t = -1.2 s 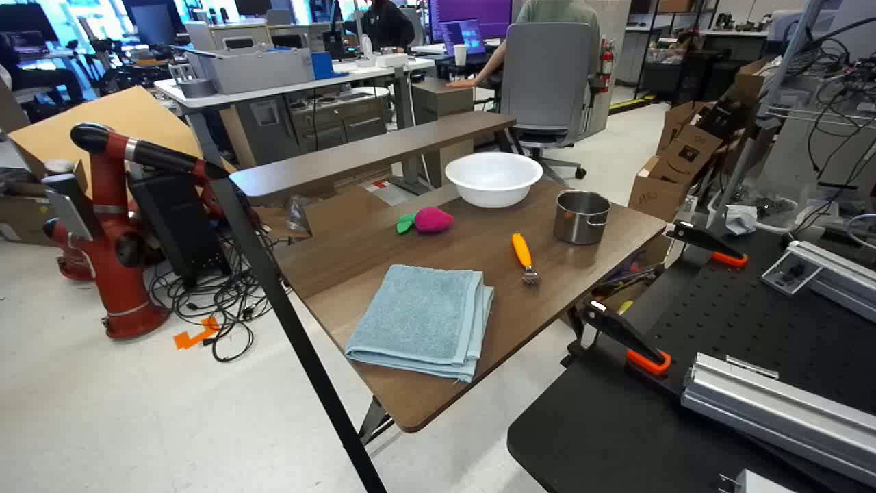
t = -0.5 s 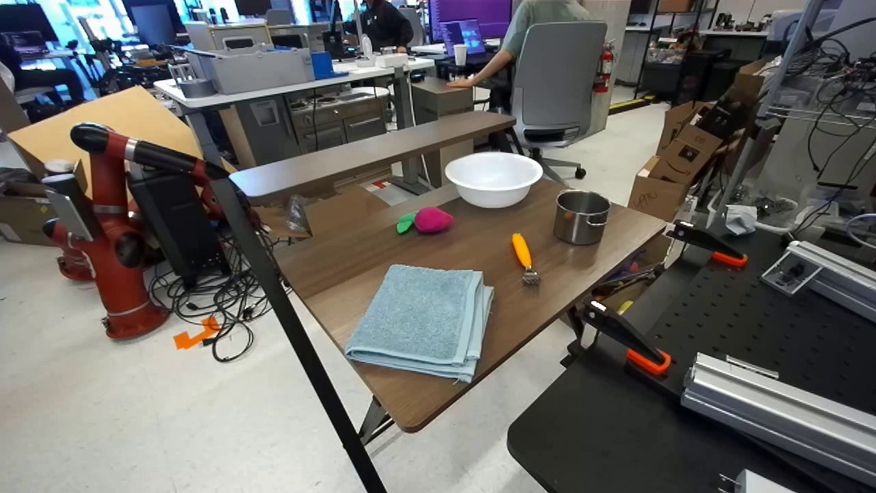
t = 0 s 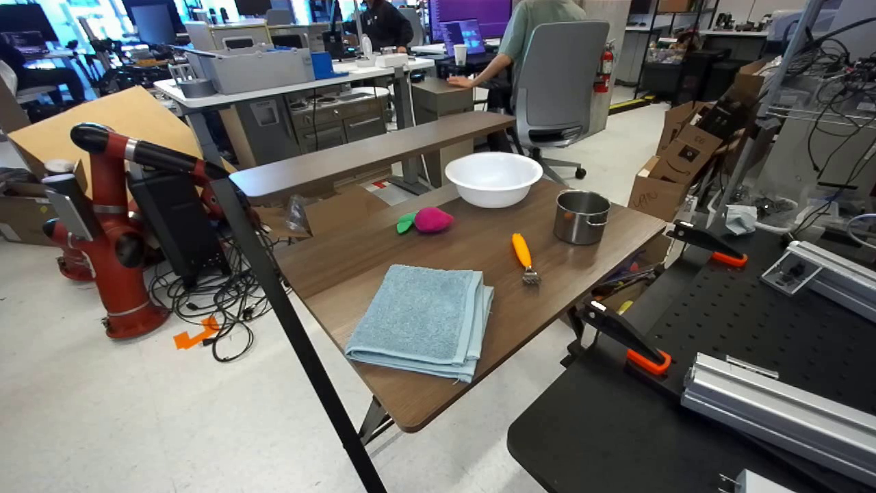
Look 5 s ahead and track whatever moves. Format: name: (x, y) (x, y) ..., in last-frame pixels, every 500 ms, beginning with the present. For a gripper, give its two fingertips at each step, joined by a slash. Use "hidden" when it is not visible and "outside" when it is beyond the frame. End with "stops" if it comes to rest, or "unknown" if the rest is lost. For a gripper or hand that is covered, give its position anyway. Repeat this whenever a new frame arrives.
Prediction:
orange-handled fork: (524, 256) (524, 256) (524, 256) (524, 256) (524, 256) (524, 256) (524, 256) (523, 256) (520, 254) (511, 238) (460, 181)
gripper: outside outside outside (687, 50)/(641, 51) (626, 148)/(575, 154) (574, 202)/(523, 206) (548, 236)/(499, 240) (539, 248)/(500, 254) (522, 251)/(510, 253) (514, 234)/(501, 235) (465, 172)/(451, 171)

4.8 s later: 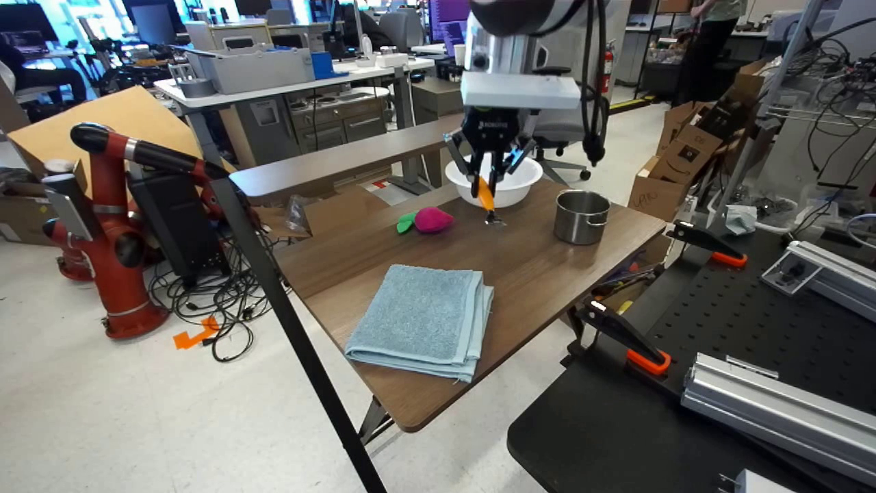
orange-handled fork: (486, 200) (422, 157) (383, 173) (368, 197) (369, 217) (376, 228) (382, 243) (387, 246) stops
gripper: (490, 196)/(477, 197) (424, 152)/(408, 149) (394, 172)/(378, 170) (376, 197)/(363, 194) (384, 217)/(372, 213) (390, 224)/(379, 221) (397, 239)/(387, 237) (406, 240)/(382, 237) (413, 232)/(372, 228) (408, 209)/(363, 207) (418, 144)/(364, 143)

